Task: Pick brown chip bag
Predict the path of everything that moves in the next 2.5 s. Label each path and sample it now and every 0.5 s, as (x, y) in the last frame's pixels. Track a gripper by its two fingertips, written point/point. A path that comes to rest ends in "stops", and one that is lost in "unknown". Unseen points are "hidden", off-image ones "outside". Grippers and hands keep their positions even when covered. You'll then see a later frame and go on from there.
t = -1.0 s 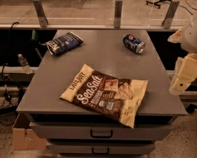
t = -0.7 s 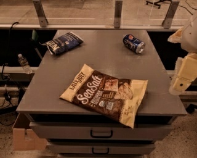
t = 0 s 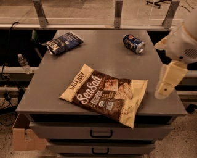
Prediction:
brown chip bag: (106, 94) (106, 94) (106, 94) (105, 94) (104, 93) (98, 77)
robot gripper: (158, 97)/(155, 47) (139, 103)/(137, 59) (124, 108)/(124, 69) (118, 105)/(120, 78) (114, 92)/(116, 83) (109, 71)/(111, 65)

